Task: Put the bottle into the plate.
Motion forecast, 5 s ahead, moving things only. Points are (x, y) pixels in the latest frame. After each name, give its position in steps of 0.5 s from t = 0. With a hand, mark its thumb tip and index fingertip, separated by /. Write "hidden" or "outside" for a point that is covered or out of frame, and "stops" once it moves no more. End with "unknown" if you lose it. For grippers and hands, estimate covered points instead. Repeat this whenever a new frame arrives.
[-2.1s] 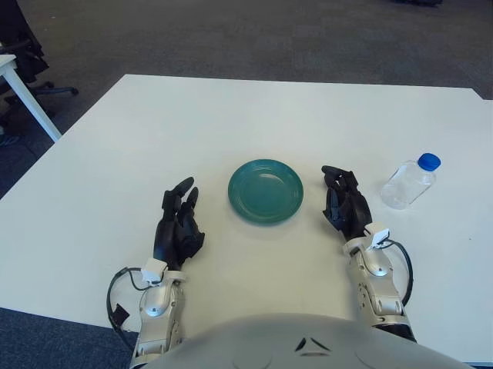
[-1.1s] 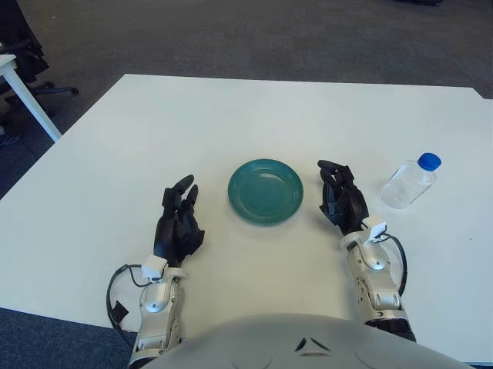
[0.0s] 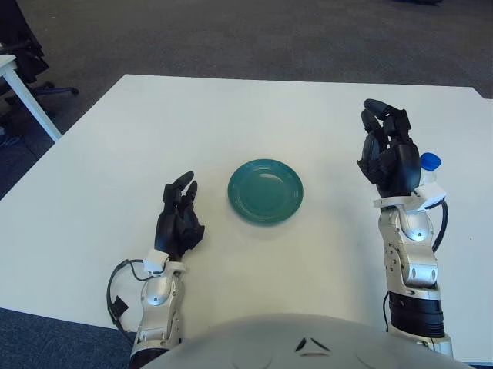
clear bottle with blue cap: (409, 183) (409, 183) (408, 182) (407, 181) (406, 180) (404, 180) (402, 179) (399, 178) (395, 176) (384, 175) (375, 172)
left robot hand: (188, 207)/(193, 172) (186, 204)/(193, 169) (181, 201)/(189, 167) (177, 198)/(185, 164) (172, 196)/(182, 162) (166, 194)/(179, 160) (161, 192)/(175, 158) (158, 191)/(173, 158) (157, 191)/(172, 158) (154, 191)/(170, 158) (152, 192)/(168, 158)
right robot hand: (371, 135)/(364, 102) (398, 125)/(395, 91) (415, 127)/(416, 94) (431, 129)/(436, 96) (442, 131)/(451, 101) (431, 137)/(439, 116) (419, 144)/(428, 131) (410, 147)/(420, 133) (403, 148)/(415, 127) (389, 152)/(406, 122) (375, 158)/(398, 120)

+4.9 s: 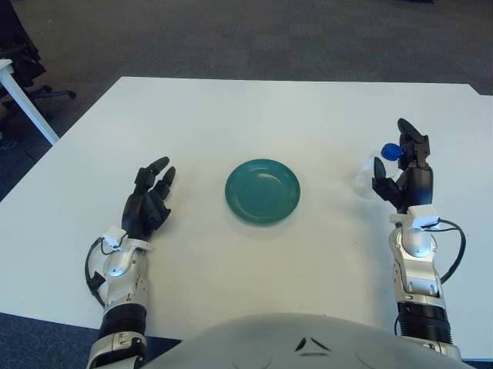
clear bottle with blue cap: (377, 173) (368, 170) (367, 170) (365, 170) (364, 169) (363, 168) (360, 168) stops
left robot hand: (153, 191)/(168, 158) (151, 192)/(166, 158) (149, 192)/(165, 159) (146, 193)/(163, 160) (144, 194)/(161, 160) (140, 195)/(159, 161) (136, 196)/(155, 162) (134, 199)/(153, 164) (133, 202)/(153, 166) (135, 203)/(154, 167) (138, 203)/(156, 167)
right robot hand: (377, 158)/(399, 119) (371, 161)/(393, 122) (369, 163)/(392, 123) (366, 163)/(390, 124) (364, 163)/(389, 126) (360, 164)/(383, 133) (357, 165)/(378, 138) (355, 165)/(377, 139) (363, 160)/(380, 147) (366, 159)/(379, 150) (369, 159)/(380, 150)

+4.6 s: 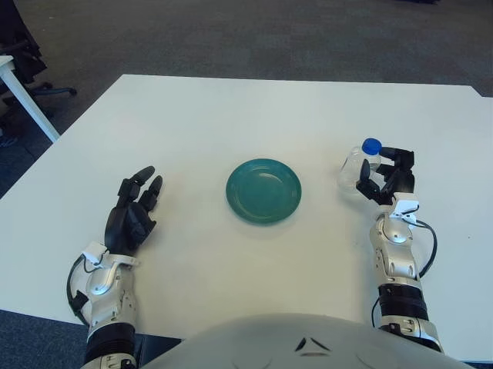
clear bottle with blue cap: (359, 167) (359, 167) (360, 167) (360, 167) (355, 166) (349, 163) (326, 165) (316, 163) stops
left robot hand: (136, 203)/(154, 168) (139, 203)/(157, 167) (142, 202)/(159, 167) (145, 202)/(162, 166) (147, 202)/(164, 166) (147, 202)/(164, 167) (149, 202)/(165, 166) (150, 202)/(166, 166) (151, 203)/(168, 167) (154, 203)/(170, 167) (156, 202)/(171, 166)
right robot hand: (366, 159)/(379, 151) (369, 159)/(381, 150) (373, 158)/(382, 148) (374, 157)/(384, 145) (356, 158)/(372, 143) (345, 161)/(367, 140) (334, 166)/(349, 137) (332, 166)/(348, 134) (332, 165)/(348, 132) stops

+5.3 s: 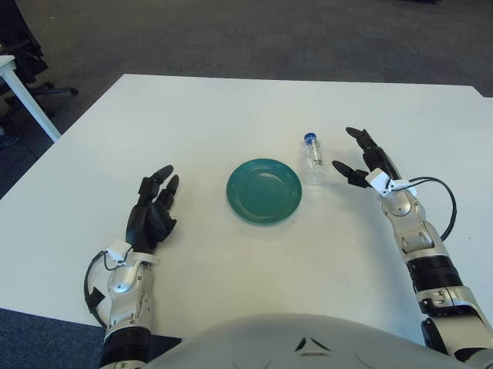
left robot hand: (157, 202)/(172, 166) (162, 200)/(176, 165) (166, 199)/(179, 164) (168, 198)/(181, 163) (170, 198)/(182, 163) (170, 198)/(183, 163) (171, 199)/(183, 164) (172, 202)/(184, 166) (174, 207)/(185, 170) (176, 209)/(187, 171) (182, 212)/(192, 174)
right robot hand: (333, 161)/(346, 128) (328, 148)/(340, 112) (326, 144)/(332, 105) (327, 153)/(323, 112) (329, 161)/(316, 119) (332, 167)/(314, 125) (339, 175)/(312, 134) (341, 179)/(307, 139) (347, 187)/(308, 149) (352, 190)/(310, 153) (352, 191)/(309, 156)

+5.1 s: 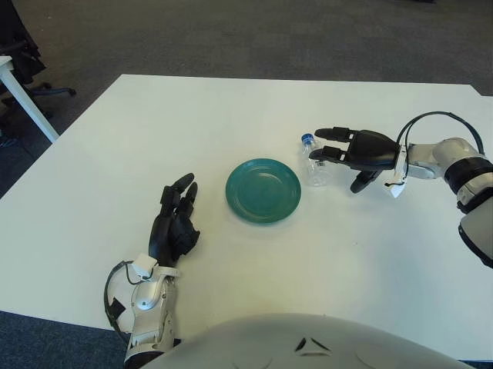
clear bottle with blue cap: (314, 161) (320, 159) (324, 159) (352, 154) (369, 151) (377, 154) (377, 153) (373, 151) hidden hidden (365, 145)
left robot hand: (183, 213)/(193, 175) (188, 218)/(197, 178) (192, 223)/(201, 182) (193, 224)/(202, 183) (193, 223)/(202, 182) (191, 221)/(200, 180) (188, 219)/(196, 178) (187, 218)/(196, 177) (183, 216)/(193, 176) (179, 212)/(189, 173) (168, 202)/(181, 166)
right robot hand: (352, 191)/(309, 157) (353, 200)/(311, 169) (345, 196)/(314, 170) (346, 203)/(322, 181) (344, 202)/(322, 181) (341, 200)/(320, 181) (338, 199)/(317, 178) (334, 192)/(314, 171) (328, 181)/(306, 154) (338, 170)/(304, 136) (357, 163)/(319, 121)

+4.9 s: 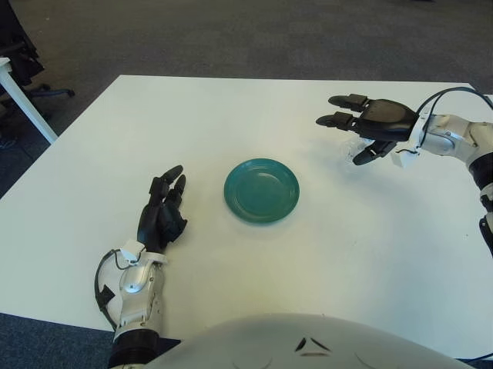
left robot hand: (169, 202)/(182, 166) (164, 200)/(178, 165) (158, 200)/(173, 165) (152, 199)/(168, 164) (146, 199)/(164, 164) (142, 200)/(160, 165) (140, 201)/(159, 166) (140, 205)/(159, 168) (140, 209)/(159, 171) (133, 215)/(154, 176) (122, 221)/(145, 181)
right robot hand: (354, 162)/(317, 121) (365, 164)/(327, 121) (372, 163)/(338, 119) (375, 158)/(346, 112) (374, 155)/(350, 109) (369, 151)/(350, 105) (362, 153)/(344, 107) (359, 158)/(339, 112) (360, 161)/(337, 118) (347, 171)/(327, 128) (337, 170)/(319, 127)

